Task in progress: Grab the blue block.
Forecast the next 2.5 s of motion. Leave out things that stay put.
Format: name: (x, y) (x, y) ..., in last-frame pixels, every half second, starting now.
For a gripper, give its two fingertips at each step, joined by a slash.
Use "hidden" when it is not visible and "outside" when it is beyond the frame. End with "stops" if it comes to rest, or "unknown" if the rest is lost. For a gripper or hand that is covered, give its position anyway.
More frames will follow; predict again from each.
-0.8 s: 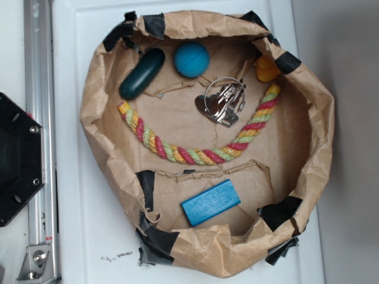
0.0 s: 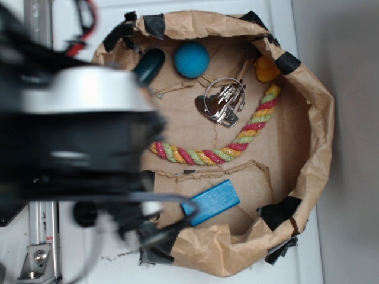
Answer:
multicolored twisted rope: (201, 138) (201, 138) (201, 138) (202, 135) (203, 130) (204, 125)
black robot gripper: (101, 121)/(101, 175) (228, 114)/(227, 167) (227, 132)/(229, 180) (199, 151)/(207, 192) (195, 141)/(200, 176) (192, 133)/(195, 163)

